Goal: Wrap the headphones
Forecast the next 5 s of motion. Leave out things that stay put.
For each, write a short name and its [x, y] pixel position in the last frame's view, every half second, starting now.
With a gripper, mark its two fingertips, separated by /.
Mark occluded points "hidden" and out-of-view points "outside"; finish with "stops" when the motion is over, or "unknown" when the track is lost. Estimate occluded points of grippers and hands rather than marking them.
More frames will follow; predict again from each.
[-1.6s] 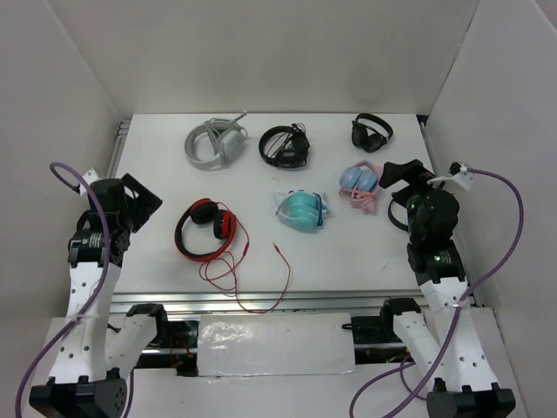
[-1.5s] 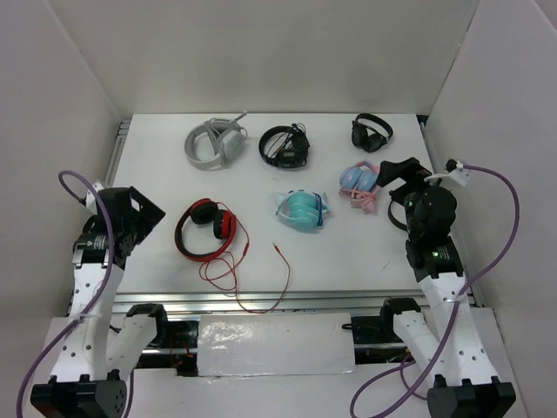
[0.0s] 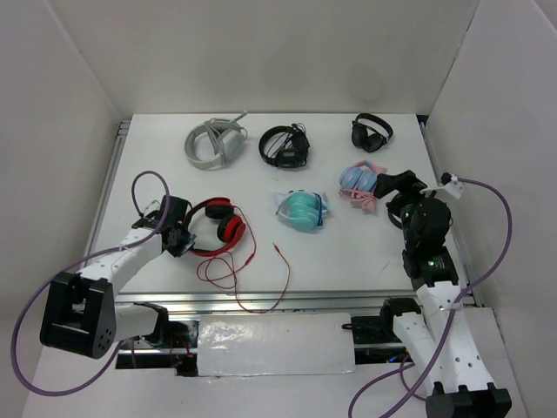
red headphones with cable: [216, 227] [208, 156] [201, 90] [192, 65] [184, 55] [175, 51] [169, 58] [189, 94] [223, 142] [267, 189] [288, 242]
robot's left gripper: [188, 247]/[189, 246] [178, 176]/[179, 175] [167, 113]/[169, 112] [156, 87]/[157, 85] [146, 78]/[148, 76] [137, 79]/[139, 78] [127, 85]/[128, 83] [154, 123]/[155, 122] [192, 152]/[194, 151] [236, 178]/[238, 179] [263, 213]/[264, 214]
robot's right gripper: [380, 175]/[403, 190] [347, 185]/[370, 189] [284, 208]/[307, 198] [246, 219]/[269, 207] [210, 217]/[231, 204] [194, 237]/[212, 224] [217, 260]/[217, 260] [253, 238]/[253, 238] [273, 201]/[273, 201] [300, 153]/[300, 153] [321, 120]/[321, 120]

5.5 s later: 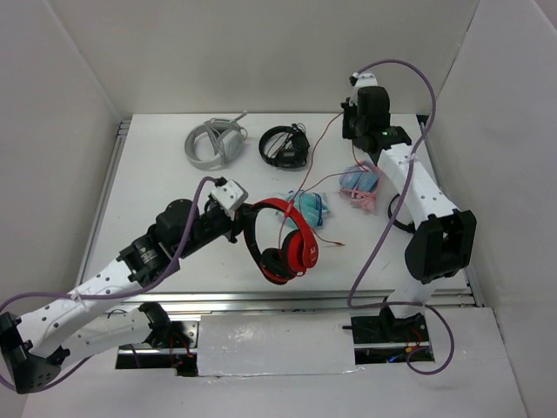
red headphones with cable: [283, 241] [273, 214] [251, 152] [224, 136] [219, 141] [210, 135] [209, 135] [212, 130] [212, 135] [218, 151] [246, 183]
robot's left gripper: [256, 208]/[257, 210] [244, 203]/[246, 204] [212, 149]/[213, 148] [177, 153]/[179, 152] [184, 162]/[185, 160] [176, 152]/[177, 151] [173, 158]/[174, 157] [183, 152]/[184, 151] [179, 146]/[181, 145] [181, 173]/[183, 172] [210, 185]/[212, 184]
robot's right gripper: [347, 125]/[347, 125] [330, 163]/[330, 163] [289, 207]/[289, 207] [287, 214]/[287, 214] [278, 206]/[278, 206] [255, 233]/[255, 233] [245, 247]/[245, 247] [248, 230]/[248, 230] [233, 245]/[233, 245] [243, 239]/[243, 239] [266, 205]/[266, 205]

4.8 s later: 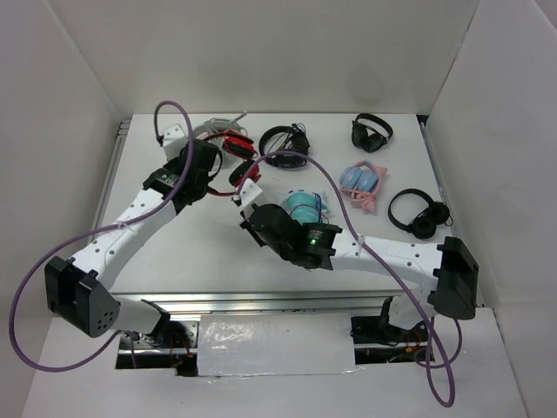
red headphones with cable: [230, 163] [265, 205] [273, 211] [272, 208] [248, 169] [225, 153] [236, 166] [254, 198] [270, 218] [273, 221] [272, 215]
robot's left gripper: [193, 176]/[194, 176] [226, 199]/[228, 199] [240, 201]/[241, 201] [240, 199]/[241, 199] [217, 180]/[218, 180] [193, 170]/[194, 169] [197, 174]/[199, 173] [216, 202]/[218, 201] [242, 214]/[244, 214] [241, 209]/[243, 209] [241, 201]/[242, 202]
robot's right gripper: [253, 219]/[253, 219] [277, 191]/[277, 191] [292, 171]/[294, 170] [280, 179]/[280, 178] [266, 213]/[266, 213] [257, 244]/[257, 244] [231, 260]/[231, 260] [251, 206]/[251, 206] [283, 180]/[283, 180] [295, 181]/[296, 180] [297, 178]/[304, 172]

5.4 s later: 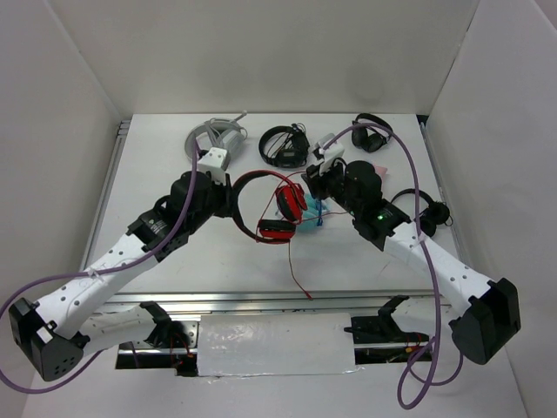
red headphones with cable: [271, 207] [264, 193] [256, 164] [241, 131] [222, 102] [213, 89] [191, 96] [207, 139] [242, 192] [263, 222] [267, 222]
robot's left gripper: [235, 193]/[237, 193] [228, 179]/[229, 179] [215, 143]/[217, 143] [192, 123]/[194, 123] [177, 109]/[179, 108] [161, 104]/[163, 102] [144, 106]/[145, 105] [168, 156]/[170, 155] [203, 199]/[205, 199] [232, 213]/[234, 214] [229, 211]/[231, 211]
robot's right gripper: [302, 174]/[311, 168] [301, 173]/[310, 167] [266, 188]/[275, 181] [236, 214]/[243, 208] [225, 243]/[229, 239] [231, 273]/[231, 273] [253, 272]/[253, 272] [269, 227]/[269, 227] [283, 169]/[283, 169] [302, 130]/[302, 130] [311, 149]/[311, 149]

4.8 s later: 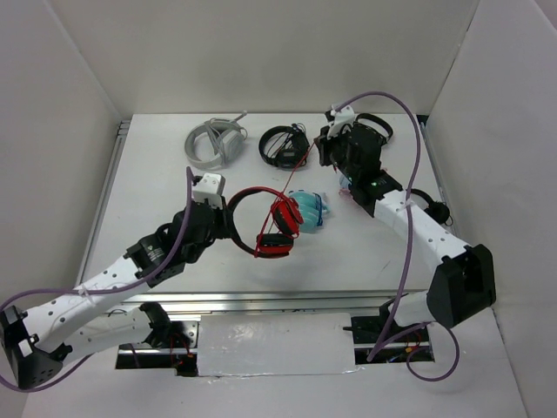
red headphones with cable: [266, 223] [267, 220] [240, 152] [241, 156] [244, 160] [247, 161] [243, 157] [240, 155] [237, 167] [243, 169] [246, 189]
robot's left gripper: [230, 211]/[231, 211] [231, 203]/[233, 204] [199, 161]/[201, 160] [200, 166]/[202, 166] [203, 165]/[205, 165] [207, 165]/[208, 164] [196, 163]/[198, 162] [198, 170]/[200, 169] [193, 174]/[194, 173] [201, 180]/[203, 179] [207, 203]/[208, 202]
robot's right gripper: [315, 139]/[315, 139] [291, 168]/[291, 168] [258, 230]/[258, 230] [250, 231]/[271, 214] [271, 208]/[296, 192] [257, 183]/[279, 165] [255, 200]/[255, 199] [241, 219]/[241, 218] [233, 217]/[233, 217] [241, 227]/[241, 227] [246, 228]/[246, 228]

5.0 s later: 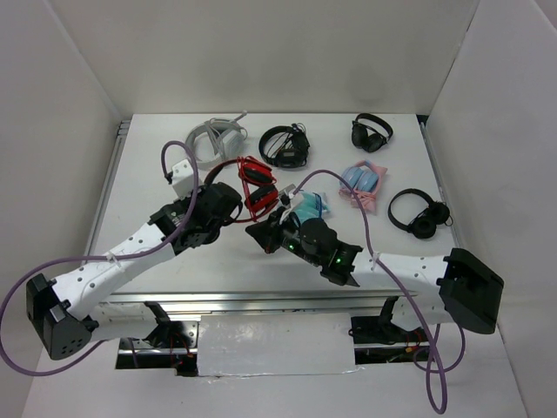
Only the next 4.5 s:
red headphones with cable: [246, 189] [236, 207] [229, 220] stops
robot's left gripper: [207, 203]/[208, 202] [201, 226]/[202, 225] [192, 238]/[194, 237] [196, 233]/[197, 232] [203, 234]/[204, 233] [200, 235]/[208, 229] [184, 228]/[204, 213] [162, 233]/[183, 213] [149, 222]/[170, 199] [136, 222]/[157, 198]
robot's right gripper: [246, 228]/[246, 228] [235, 235]/[235, 235] [225, 240]/[227, 239] [223, 234]/[227, 233] [220, 226]/[228, 225] [218, 225]/[229, 222] [214, 228]/[226, 223] [204, 238]/[224, 227] [241, 200]/[264, 189] [343, 195]/[371, 203]

